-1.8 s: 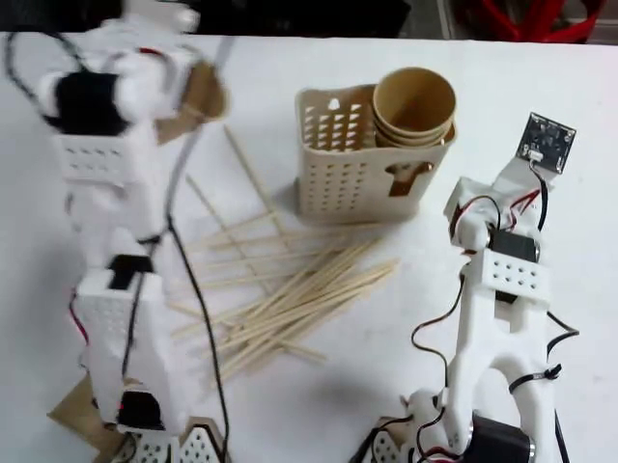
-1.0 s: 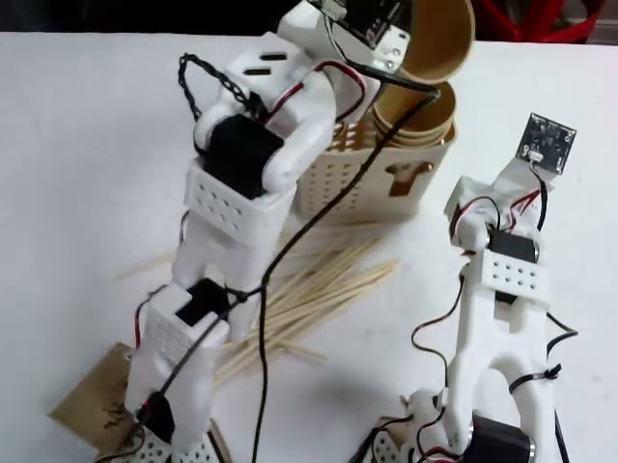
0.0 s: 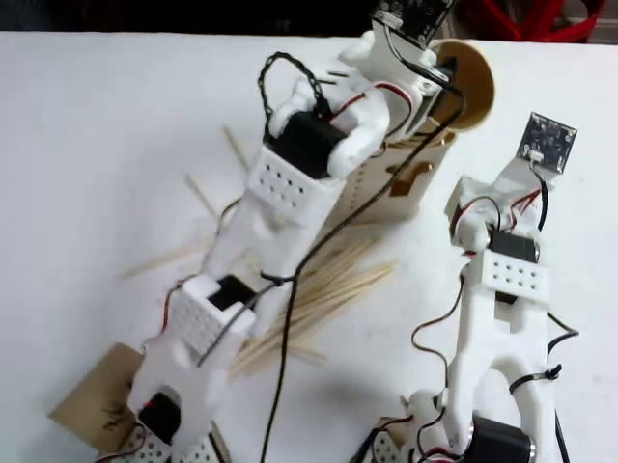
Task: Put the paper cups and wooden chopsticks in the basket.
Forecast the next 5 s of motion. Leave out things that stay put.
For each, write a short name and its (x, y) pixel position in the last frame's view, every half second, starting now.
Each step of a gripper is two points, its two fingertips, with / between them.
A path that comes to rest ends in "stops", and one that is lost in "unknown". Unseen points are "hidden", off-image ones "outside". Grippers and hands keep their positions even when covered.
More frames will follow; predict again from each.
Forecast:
brown paper cup: (449, 89) (435, 102) (420, 115) (414, 115) stops
brown paper cup with print: (104, 399) (104, 399) (104, 399) (104, 399) (104, 399) (105, 395) (106, 389) (101, 386) stops
left gripper: (427, 89)/(436, 88) (412, 105)/(422, 104) (397, 120)/(407, 120) (386, 113)/(405, 121) (343, 111)/(365, 121) (245, 145)/(268, 152) (135, 188)/(159, 191) (79, 190)/(102, 191) (36, 197)/(59, 197) (16, 207)/(40, 207) (10, 214)/(33, 214)
right gripper: (454, 222)/(465, 226) (454, 222)/(465, 226) (454, 222)/(465, 226) (454, 222)/(465, 226) (454, 222)/(465, 226) (454, 222)/(465, 226) (454, 222)/(465, 226) (372, 215)/(385, 211) (281, 261)/(293, 253) (250, 287)/(262, 277) (263, 278)/(274, 269)

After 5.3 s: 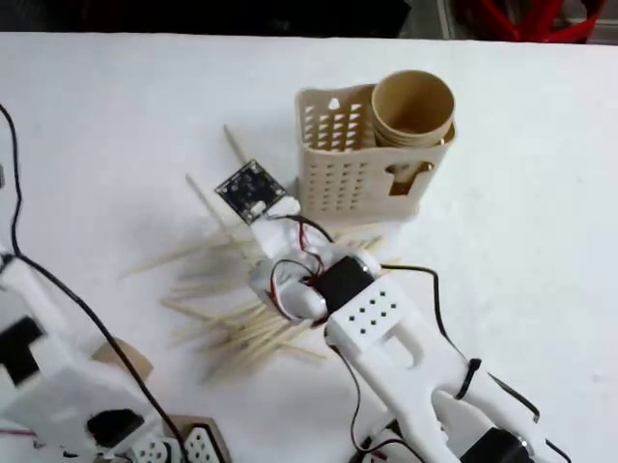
brown paper cup with print: (98, 383) (98, 383) (98, 383) (98, 383) (98, 383) (99, 383) (101, 384) (103, 384) (105, 385) (91, 376) (86, 371)
left gripper: outside outside outside (5, 304)/(17, 294) (56, 365)/(83, 347) (69, 390)/(96, 373) (97, 401)/(124, 380) (110, 391)/(139, 368) (113, 391)/(144, 368) (111, 350)/(143, 324) (96, 348)/(129, 321)

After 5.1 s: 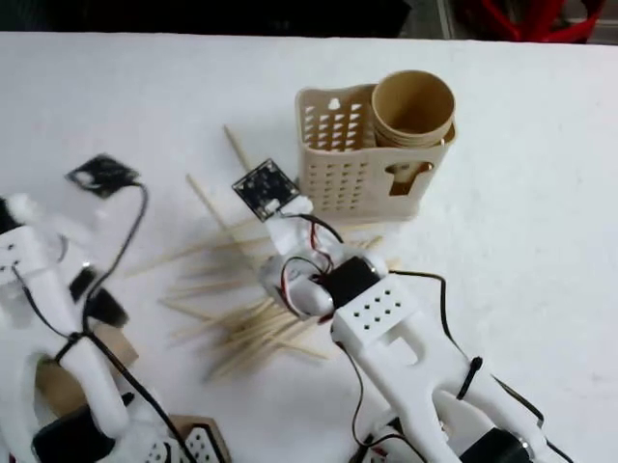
brown paper cup with print: (85, 370) (84, 367) (86, 366) (74, 324) (63, 282) (110, 167) (213, 39) (358, 56) (388, 87) (410, 100) (414, 103)
left gripper: (92, 349)/(125, 322) (43, 384)/(66, 353) (77, 397)/(94, 384) (67, 352)/(82, 343) (57, 307)/(70, 301) (92, 202)/(104, 196) (177, 87)/(186, 79) (314, 97)/(324, 90) (359, 112)/(369, 105) (362, 95)/(377, 112) (285, 80)/(307, 100)
right gripper: (277, 274)/(289, 264) (277, 274)/(289, 264) (277, 274)/(289, 264) (277, 274)/(289, 264) (277, 274)/(289, 264) (279, 274)/(292, 263) (283, 276)/(297, 262) (285, 284)/(303, 260) stops

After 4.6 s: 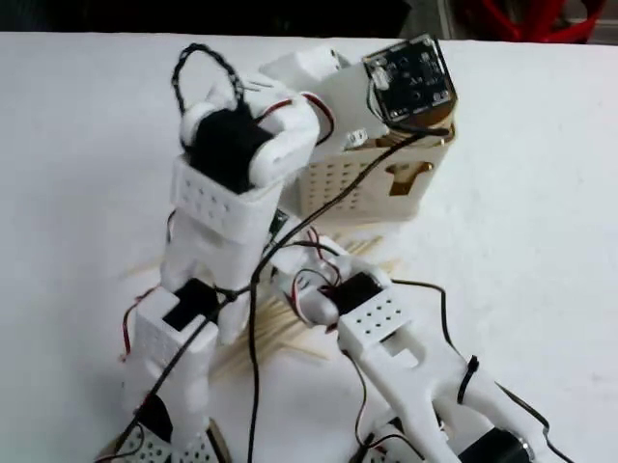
wooden chopstick: (267, 258) (267, 258) (267, 258) (267, 258) (267, 258) (267, 258) (267, 258) (264, 260) (253, 240) (243, 163) (283, 98)
wooden chopstick: (253, 280) (253, 280) (253, 280) (253, 280) (253, 280) (254, 277) (255, 274) (255, 266) (246, 243) (239, 166) (280, 101)
left gripper: (362, 92)/(379, 114) (266, 77)/(290, 96) (68, 130)/(101, 140) (39, 270)/(72, 275) (63, 299)/(97, 299) (77, 306)/(107, 306) (92, 313)/(118, 313) stops
right gripper: (285, 284)/(303, 260) (285, 284)/(303, 260) (285, 284)/(303, 260) (284, 281)/(302, 257) (272, 276)/(292, 247) (259, 281)/(274, 250) (246, 287)/(257, 254) (248, 272)/(254, 257) (248, 248)/(252, 238) (241, 174)/(249, 166) (275, 97)/(284, 92)

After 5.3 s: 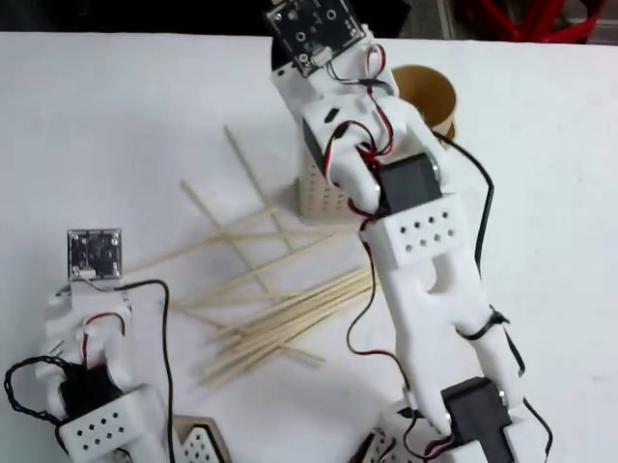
wooden chopstick: (314, 63) (328, 75) (329, 110) (323, 133) (323, 133) (322, 131) (319, 122) stops
wooden chopstick: (311, 66) (325, 73) (327, 109) (323, 139) (323, 139) (322, 138) (320, 131) stops
wooden chopstick: (297, 234) (297, 234) (297, 234) (297, 234) (297, 234) (297, 234) (297, 234) (299, 237) (307, 250) (305, 231) (299, 202)
wooden chopstick: (199, 242) (199, 242) (199, 242) (199, 242) (199, 242) (199, 242) (199, 242) (200, 235) (200, 237) (213, 244) (230, 252)
right gripper: (301, 53)/(311, 49) (314, 70)/(327, 68) (316, 98)/(334, 94) (300, 121)/(328, 106) (246, 242)/(271, 193) (243, 261)/(252, 222) (241, 257)/(247, 222) (242, 250)/(246, 230) (245, 253)/(247, 240) (248, 232)/(250, 220) (251, 204)/(255, 193)

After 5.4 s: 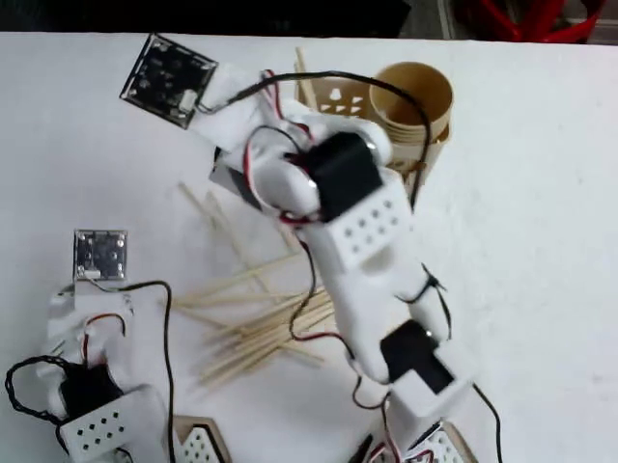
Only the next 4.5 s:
wooden chopstick: (295, 178) (309, 116) (323, 53) (325, 96) (323, 125) stops
wooden chopstick: (243, 258) (245, 261) (247, 263) (247, 263) (247, 263) (247, 263) (247, 263) (247, 263) (244, 256) (238, 236)
right gripper: (253, 181)/(258, 172) (283, 111)/(291, 104) (314, 41)/(323, 37) (322, 77)/(331, 74) (314, 82)/(340, 77) (253, 192)/(274, 172) (235, 251)/(256, 229) (234, 264)/(252, 246) (236, 257)/(244, 249) (236, 243)/(243, 235)

